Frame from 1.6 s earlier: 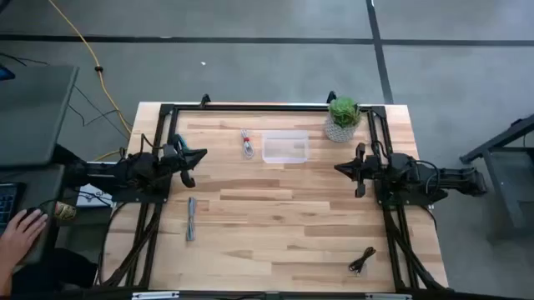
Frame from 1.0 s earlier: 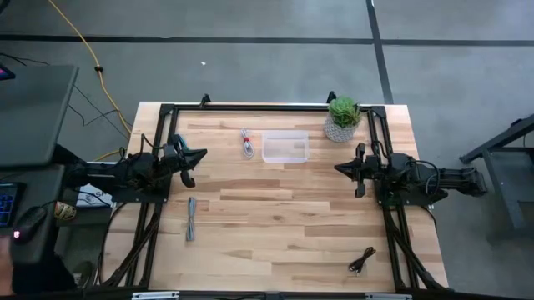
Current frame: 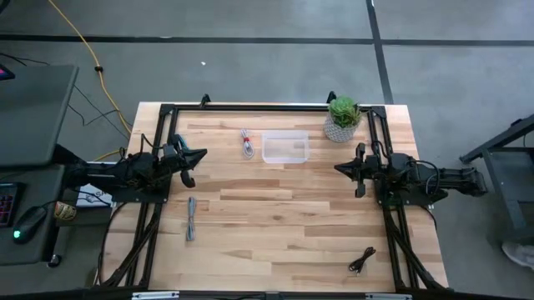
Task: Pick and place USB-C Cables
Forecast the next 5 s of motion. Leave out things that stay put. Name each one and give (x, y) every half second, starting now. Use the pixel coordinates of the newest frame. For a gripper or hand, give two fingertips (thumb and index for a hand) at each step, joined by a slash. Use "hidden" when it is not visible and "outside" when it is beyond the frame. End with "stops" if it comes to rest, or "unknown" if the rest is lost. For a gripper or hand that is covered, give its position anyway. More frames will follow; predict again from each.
robot's left gripper: (207, 151)/(207, 151) (207, 151)/(207, 151) (207, 151)/(207, 151) (207, 151)/(207, 151) (207, 151)/(207, 151) (207, 151)/(207, 151) (207, 150)/(207, 151) (208, 135)/(212, 141) (201, 147)/(198, 159) (198, 159)/(191, 167) (195, 153)/(188, 161)

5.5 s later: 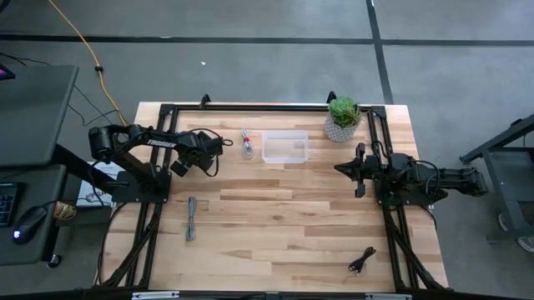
teal bundled cable: hidden hidden (269, 118) (276, 123) (281, 128) (285, 134) (283, 139) (280, 144) (276, 149) hidden hidden
robot's left gripper: (194, 151)/(190, 156) (200, 147)/(200, 147) (255, 112)/(255, 112) (288, 126)/(288, 127) (290, 128)/(290, 128) (295, 138)/(295, 138) (297, 142)/(297, 142) (294, 148)/(294, 148) (282, 157)/(282, 157) (288, 147)/(288, 147) (288, 149)/(288, 150)

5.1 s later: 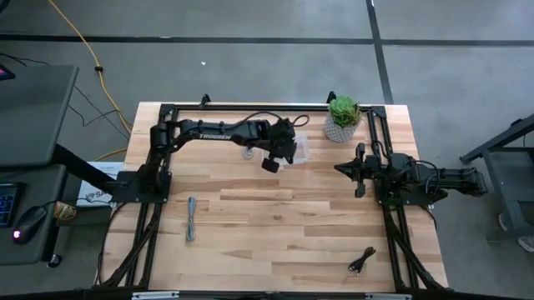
human hand on the left: outside outside outside outside outside outside outside outside (197, 298)/(203, 291) (202, 296)/(213, 286) (208, 294)/(222, 286)
robot's left gripper: (288, 149)/(288, 151) (290, 148)/(288, 154) (299, 128)/(297, 139) (271, 130)/(271, 140) (247, 130)/(248, 139) (248, 148)/(245, 157) (248, 137)/(248, 146) (248, 139)/(249, 148) (246, 130)/(246, 140) (249, 136)/(243, 146) (250, 138)/(241, 146)
robot's right gripper: (334, 167)/(334, 167) (334, 167)/(334, 167) (334, 167)/(334, 167) (334, 167)/(334, 167) (334, 167)/(334, 167) (334, 167)/(334, 167) (338, 159)/(338, 159) (339, 149)/(341, 143) (326, 154)/(331, 143) stops

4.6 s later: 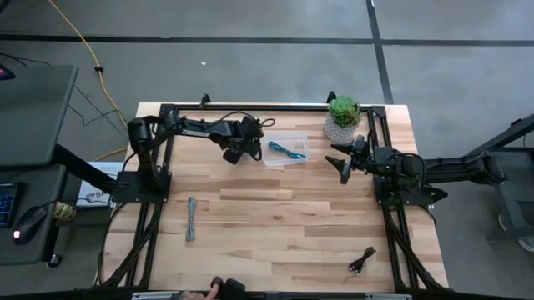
white cable with red tie: (247, 143) (247, 143) hidden hidden (258, 144) (258, 144) (278, 141) (280, 149) stops
robot's left gripper: (249, 135)/(243, 145) (249, 139)/(241, 146) (240, 141)/(240, 142) (243, 115)/(243, 115) (263, 146)/(263, 146) (263, 146)/(263, 146) (283, 140)/(283, 140) (280, 146)/(280, 146) (278, 150)/(278, 150) (278, 145)/(277, 152) (276, 131)/(277, 144)

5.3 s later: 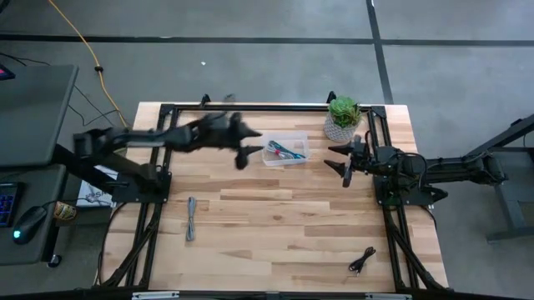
black bundled cable: (361, 261) (361, 261) (361, 261) (361, 261) (361, 261) (361, 261) (361, 261) hidden hidden hidden (318, 203)
robot's left gripper: (262, 136)/(264, 147) (237, 155)/(236, 167) (237, 159)/(235, 171) (237, 156)/(235, 168) (237, 156)/(235, 168) (237, 156)/(236, 168) (237, 156)/(236, 168) (237, 156)/(236, 169) (237, 156)/(236, 168) (234, 152)/(234, 165) (233, 151)/(233, 164)
robot's right gripper: (324, 160)/(328, 149) (327, 152)/(330, 140) (327, 160)/(327, 148) (327, 161)/(327, 149) (323, 179)/(322, 166) (356, 238)/(358, 227) (364, 268)/(368, 256) (364, 270)/(364, 257) (362, 265)/(361, 253) (356, 243)/(356, 241) (314, 206)/(314, 205)

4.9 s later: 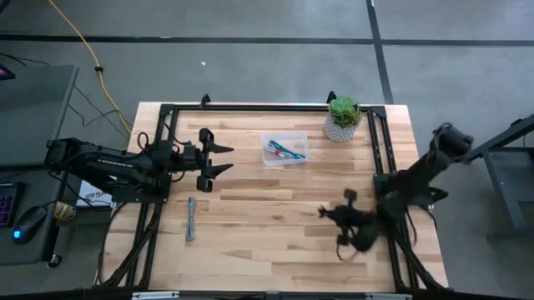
black bundled cable: (325, 212) (301, 179) (295, 169) (295, 164) (296, 152) hidden (291, 148) stops
robot's right gripper: (326, 214)/(326, 214) (297, 178)/(297, 177) (290, 170)/(290, 170) (290, 170)/(290, 170) (291, 164)/(291, 164) (290, 141)/(290, 141) (287, 147)/(288, 146) (292, 150)/(293, 141) (303, 159)/(305, 148) stops

